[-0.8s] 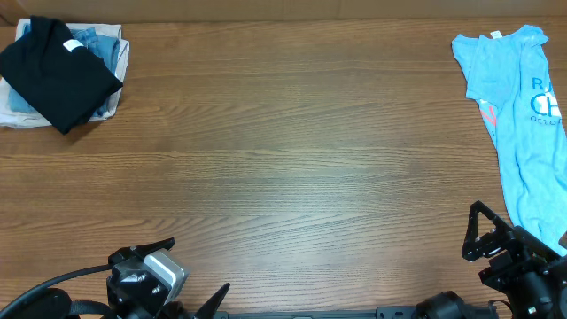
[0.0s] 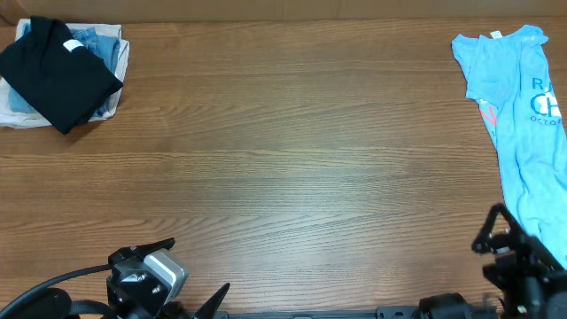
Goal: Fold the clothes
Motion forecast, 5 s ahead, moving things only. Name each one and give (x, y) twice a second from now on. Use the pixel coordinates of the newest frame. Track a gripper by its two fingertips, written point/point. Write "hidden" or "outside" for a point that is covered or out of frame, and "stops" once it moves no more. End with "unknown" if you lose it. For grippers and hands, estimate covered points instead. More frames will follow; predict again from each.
robot's left gripper: (172, 238)/(226, 277) (171, 238)/(225, 277) (171, 238)/(225, 277) (171, 238)/(225, 277) (171, 238)/(225, 277) (171, 238)/(225, 277) (171, 238)/(225, 277) (159, 222)/(216, 248) (168, 193)/(217, 206) (170, 194)/(215, 202) (158, 180)/(206, 186)
robot's right gripper: (494, 205)/(529, 236) (435, 162)/(470, 177) (427, 171)/(462, 181) (433, 173)/(471, 184) stops

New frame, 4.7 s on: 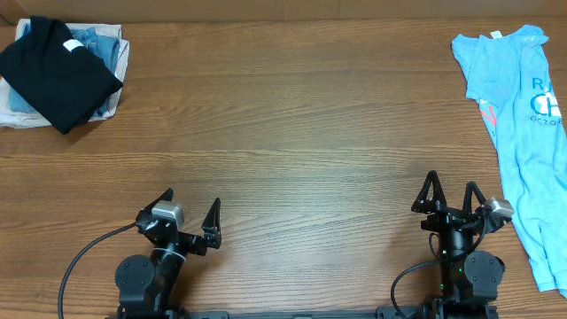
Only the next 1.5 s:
robot's left gripper: (169, 190)/(214, 197) (156, 181)/(204, 186) stops

